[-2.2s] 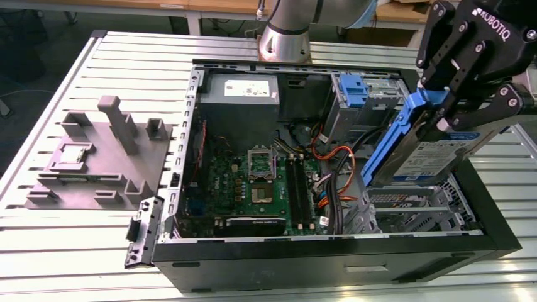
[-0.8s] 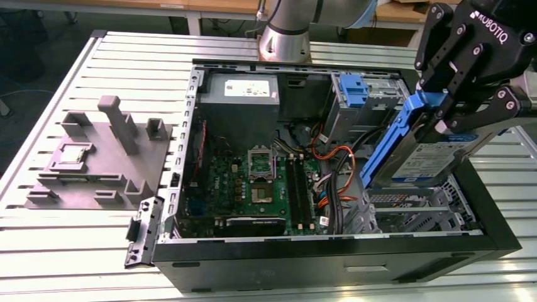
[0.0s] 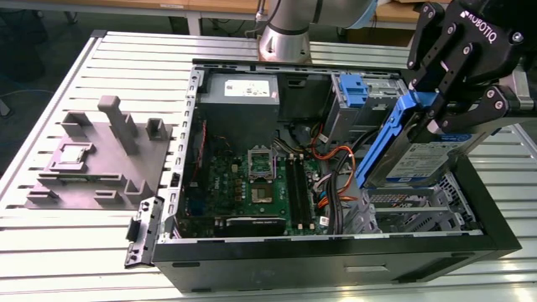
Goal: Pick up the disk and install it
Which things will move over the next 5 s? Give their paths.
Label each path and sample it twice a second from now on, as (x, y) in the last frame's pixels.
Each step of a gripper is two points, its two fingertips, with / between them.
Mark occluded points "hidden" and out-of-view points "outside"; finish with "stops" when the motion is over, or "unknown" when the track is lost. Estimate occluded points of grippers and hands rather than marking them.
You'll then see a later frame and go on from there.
hard disk in blue caddy: (425, 143) (426, 143) (427, 143) (427, 143) (428, 143) (429, 144) (430, 144) (433, 148) (436, 151) (437, 154) (438, 157)
gripper: (407, 116)/(417, 136) (407, 116)/(416, 136) (410, 116)/(420, 137) (411, 116)/(420, 137) (411, 117)/(420, 137) (411, 117)/(419, 137) (414, 118)/(422, 138) (419, 120)/(428, 140) (420, 124)/(429, 145) (422, 127)/(431, 147) (422, 130)/(431, 150)

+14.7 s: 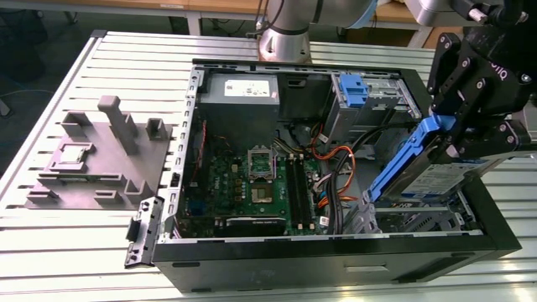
hard disk in blue caddy: (441, 163) (440, 163) (439, 164) (438, 165) (437, 165) (436, 166) (435, 166) (435, 166) (419, 185) (393, 216) (393, 216)
gripper: (430, 137)/(439, 158) (428, 138)/(437, 159) (427, 140)/(435, 160) (425, 141)/(434, 161) (423, 141)/(431, 162) (422, 142)/(430, 162) (421, 143)/(429, 163) (421, 143)/(429, 163) (421, 142)/(429, 163) (420, 140)/(431, 166) (419, 146)/(427, 166)

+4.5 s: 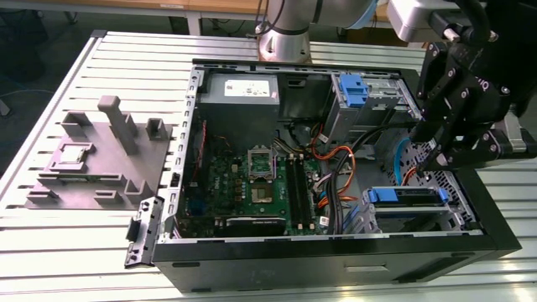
gripper: (420, 140)/(431, 166) (419, 146)/(427, 166) (418, 157)/(419, 161) (417, 159)/(418, 160) (417, 160)/(417, 160) (415, 162)/(415, 162) (412, 165)/(412, 165) (409, 170)/(409, 170) (405, 174)/(405, 174) stops

